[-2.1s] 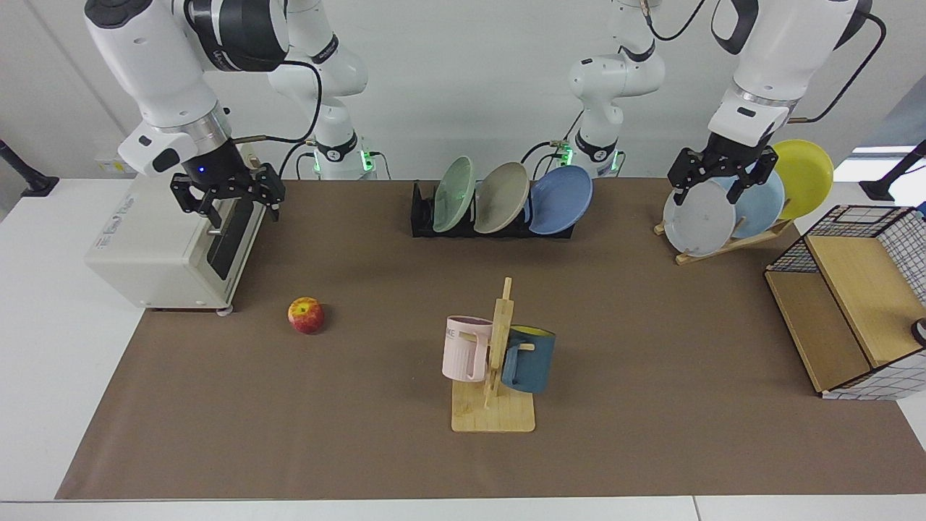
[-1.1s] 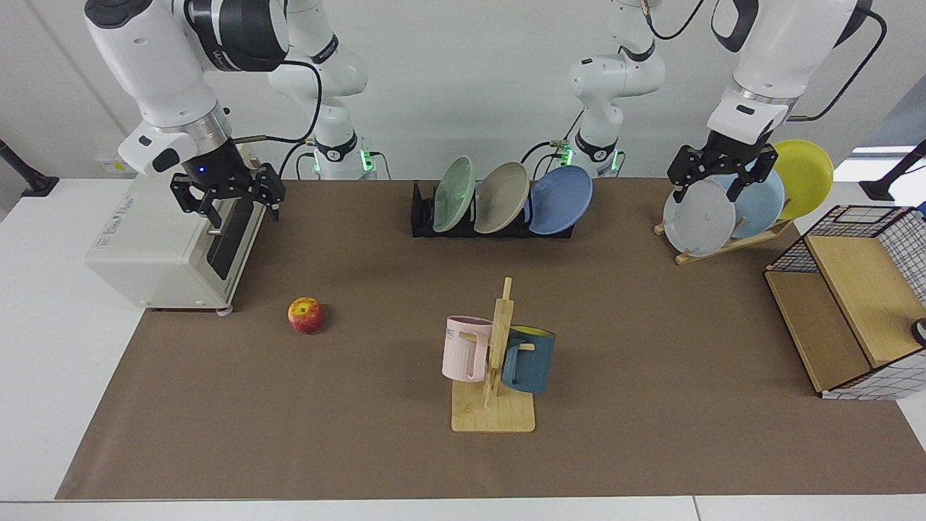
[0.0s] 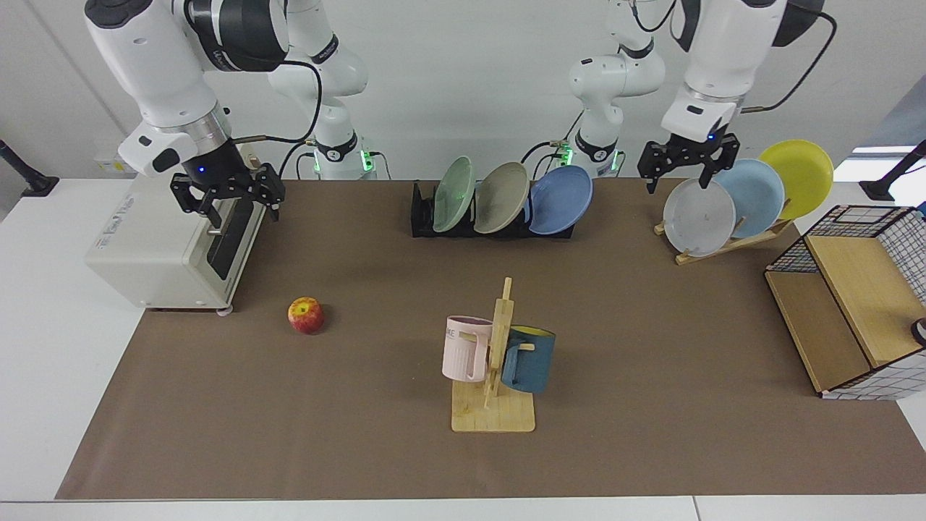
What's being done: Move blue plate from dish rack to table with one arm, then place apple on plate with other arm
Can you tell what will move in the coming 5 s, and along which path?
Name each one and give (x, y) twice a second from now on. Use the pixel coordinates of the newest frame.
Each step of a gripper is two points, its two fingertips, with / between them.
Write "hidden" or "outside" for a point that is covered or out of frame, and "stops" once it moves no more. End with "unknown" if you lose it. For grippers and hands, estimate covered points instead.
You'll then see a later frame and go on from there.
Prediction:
blue plate: (558, 200) (558, 200) (558, 200) (558, 200) (558, 200) (559, 200) (567, 202) (552, 223) (518, 259) (489, 276) (484, 280)
red apple: (305, 314) (305, 314) (305, 314) (305, 314) (305, 314) (305, 315) (302, 311) (298, 294) (296, 273) stops
robot's left gripper: (625, 185)/(672, 176) (586, 189)/(624, 175) (576, 189)/(613, 179) (569, 194)/(605, 184) (578, 198)/(598, 193) (592, 193)/(595, 191) (592, 179)/(595, 178) (605, 201)/(608, 199) (565, 248)/(568, 247) (519, 269)/(522, 268) (518, 273)/(526, 271)
robot's right gripper: (221, 225)/(274, 219) (251, 252)/(299, 245) (274, 299)/(319, 293) (284, 318)/(326, 313) (289, 323)/(330, 318) (297, 327)/(326, 323) (294, 326)/(324, 322) (287, 294)/(320, 288) (285, 277)/(319, 271) stops

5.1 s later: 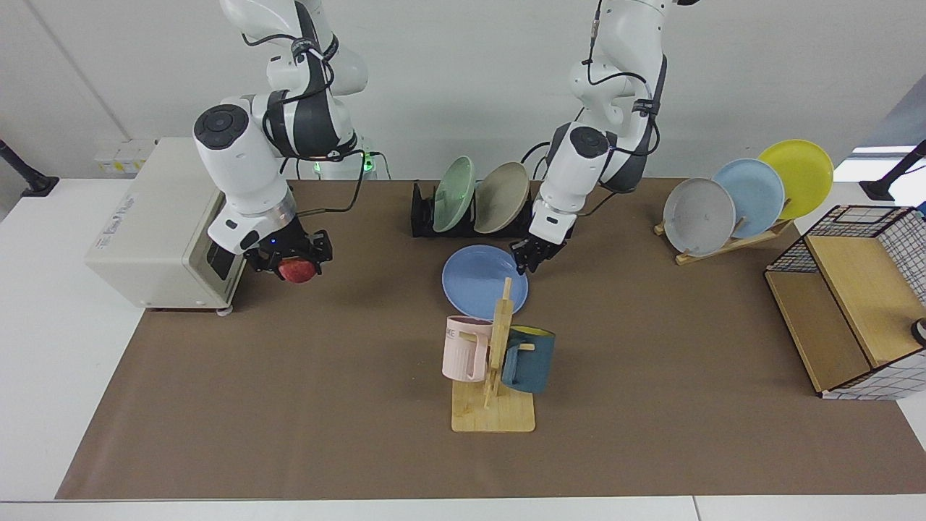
red apple: (298, 266) (315, 265) (394, 251) (437, 246) (474, 258) (485, 270) stops
robot's left gripper: (523, 277)/(538, 273) (558, 268)/(595, 259) (641, 234)/(685, 226) (675, 210)/(722, 205) (666, 210)/(715, 208) (666, 211)/(715, 208) stops
robot's right gripper: (287, 277)/(321, 272) (321, 272)/(354, 269) (385, 258)/(416, 258) (446, 250)/(475, 254) (473, 270)/(500, 275) (472, 276)/(498, 281) (463, 271)/(500, 278) (446, 255)/(488, 256) (389, 249)/(435, 247) (299, 240)/(348, 240) (240, 235)/(291, 236)

